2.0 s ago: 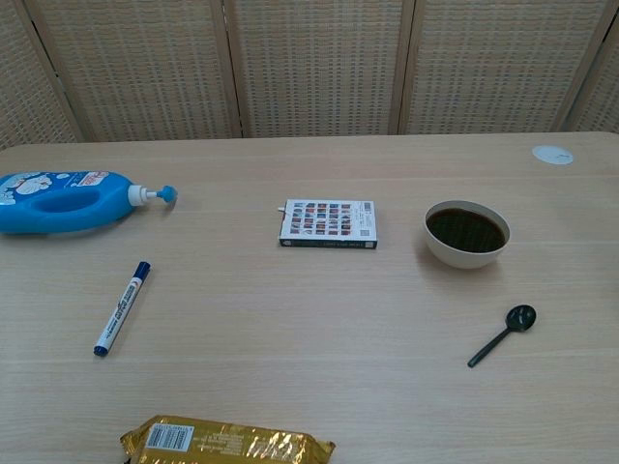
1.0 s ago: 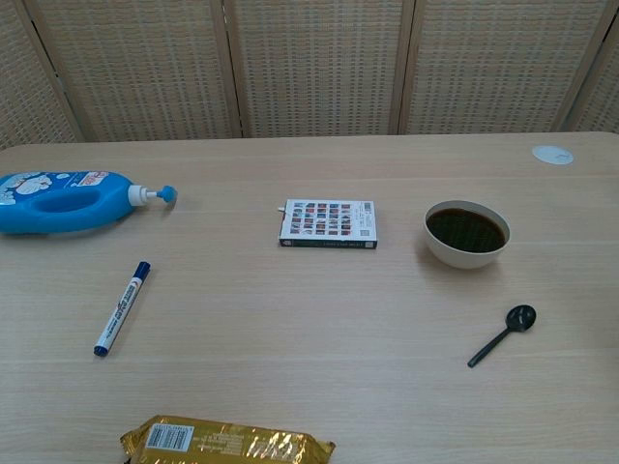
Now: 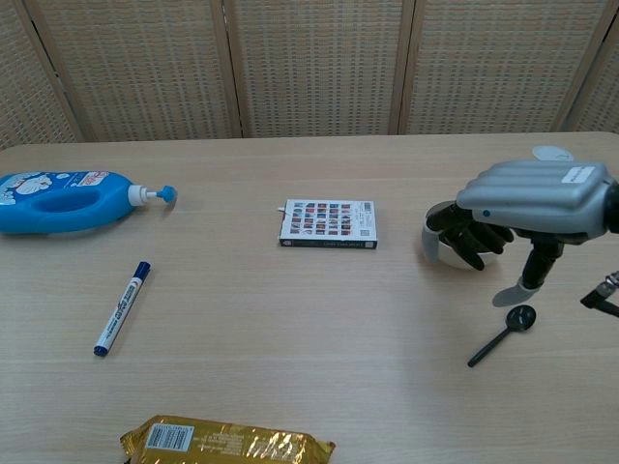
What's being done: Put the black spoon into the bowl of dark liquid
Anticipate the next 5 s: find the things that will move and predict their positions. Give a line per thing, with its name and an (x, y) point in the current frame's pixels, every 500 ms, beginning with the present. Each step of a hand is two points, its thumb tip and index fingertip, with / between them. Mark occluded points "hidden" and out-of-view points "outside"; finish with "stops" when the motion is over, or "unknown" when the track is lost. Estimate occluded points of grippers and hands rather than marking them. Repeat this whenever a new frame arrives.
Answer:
black plastic spoon: (504, 334) (504, 334) (504, 334) (504, 334) (504, 334) (504, 334) (505, 336) (505, 337) (504, 338) (506, 322) (508, 267)
five-fingered robot hand: (494, 303)/(432, 261) (494, 321)/(452, 289) (499, 340)/(463, 312) (501, 348)/(469, 325) (507, 355)/(477, 337) (505, 355)/(482, 343) (501, 357)/(482, 349) (498, 358)/(482, 354) (501, 359)/(490, 355) (505, 341)/(498, 342) (501, 285)/(494, 288)

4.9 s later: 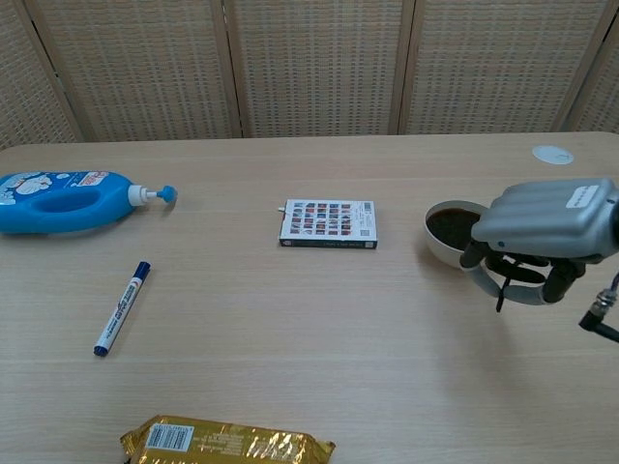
black plastic spoon: (512, 273) (493, 244) (468, 221) (455, 219) (460, 228) (456, 233) (458, 229) (454, 234) (454, 227) (466, 239) (458, 228)
five-fingered robot hand: (506, 292)/(499, 295) (480, 259)/(473, 262) (448, 230)/(441, 234) (432, 222)/(426, 222) (440, 227)/(433, 227) (434, 233)/(428, 232) (437, 228)/(431, 227) (432, 234)/(426, 233) (432, 224)/(427, 224) (447, 240)/(440, 239) (437, 224)/(431, 224)

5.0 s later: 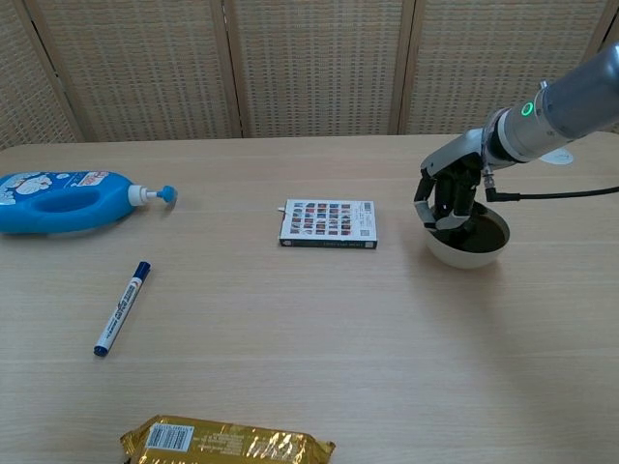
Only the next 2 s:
black plastic spoon: (458, 228) (457, 232) (449, 241) stops
five-fingered robot hand: (437, 224)/(431, 224) (447, 230)/(434, 222) (448, 227)/(416, 208) (456, 168)/(424, 138) (514, 137)/(486, 93)

